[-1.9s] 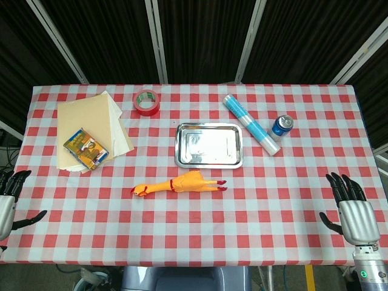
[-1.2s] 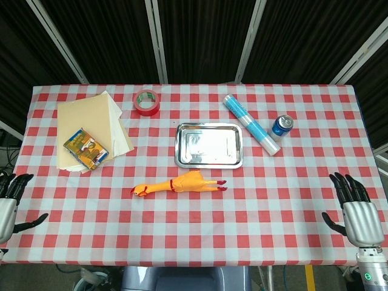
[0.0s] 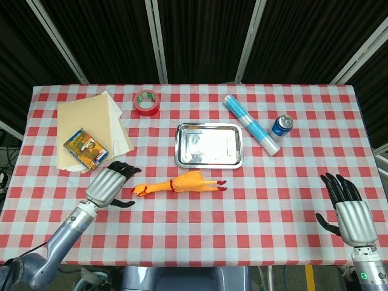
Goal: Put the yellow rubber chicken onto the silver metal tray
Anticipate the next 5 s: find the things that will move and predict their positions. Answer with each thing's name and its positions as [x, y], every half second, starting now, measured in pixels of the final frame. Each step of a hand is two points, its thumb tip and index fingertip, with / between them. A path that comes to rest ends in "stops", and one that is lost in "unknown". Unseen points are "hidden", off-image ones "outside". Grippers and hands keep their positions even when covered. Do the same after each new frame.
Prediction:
yellow rubber chicken: [181, 184] [181, 184] [181, 184] [182, 184] [181, 175] [201, 184] [216, 192] [226, 194] [236, 192] [243, 192] [243, 193]
left robot hand: [135, 202]/[141, 170] [157, 204]/[163, 175] [166, 198]/[167, 179] [165, 190]/[163, 181] [166, 184]/[164, 175] [182, 188]/[185, 177] [195, 192]/[202, 180] [205, 194]/[213, 182] [216, 194]/[224, 181] [224, 196]/[231, 183] [224, 197]/[230, 184]
right robot hand: [316, 214]/[321, 176] [319, 216]/[324, 177] [321, 216]/[327, 178] [323, 218]/[330, 179] [313, 219]/[318, 179] [291, 221]/[291, 178] [270, 222]/[265, 177] [256, 218]/[248, 173] [251, 212]/[244, 167] [247, 207]/[242, 164] [248, 204]/[242, 164]

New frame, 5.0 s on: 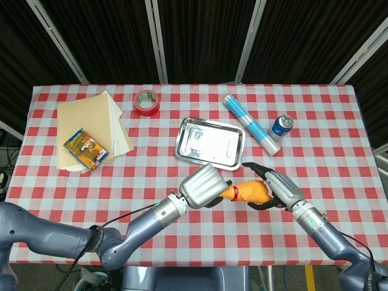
left robot hand: [224, 197]/[230, 184] [222, 199]/[229, 186] [221, 197]/[228, 184] [221, 189]/[227, 178] [222, 192]/[229, 180] [222, 196]/[230, 184] [222, 195]/[230, 183] [222, 192]/[229, 181] [223, 192]/[230, 181] [225, 196]/[231, 184] [225, 197]/[232, 184]
right robot hand: [248, 204]/[242, 164] [247, 201]/[244, 180] [248, 198]/[244, 176] [252, 201]/[246, 163] [253, 201]/[246, 171] [253, 198]/[248, 177] [254, 198]/[249, 177] [255, 199]/[250, 167] [255, 199]/[249, 170] [256, 196]/[249, 174] [256, 196]/[250, 175]

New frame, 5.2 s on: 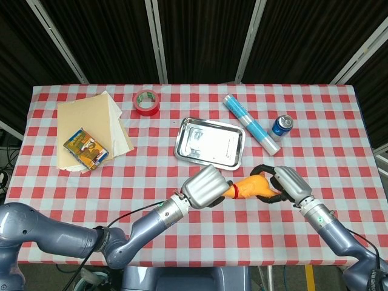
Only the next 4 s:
yellow rubber chicken: [242, 189] [240, 187] [231, 176] [216, 154] [213, 141] [216, 138] [214, 141] stops
left robot hand: [225, 197]/[232, 184] [222, 192]/[229, 180] [213, 182]/[217, 170] [198, 162]/[198, 149] [197, 151]/[194, 140] [202, 148]/[200, 136] [204, 156]/[203, 135] [204, 158]/[207, 121] [184, 159]/[185, 121]
right robot hand: [256, 196]/[250, 175] [252, 203]/[251, 160] [265, 199]/[268, 155] [279, 193]/[285, 150] [281, 192]/[288, 148] [286, 190]/[294, 146] [290, 188]/[299, 145] [293, 188]/[302, 145] [296, 187]/[306, 142]

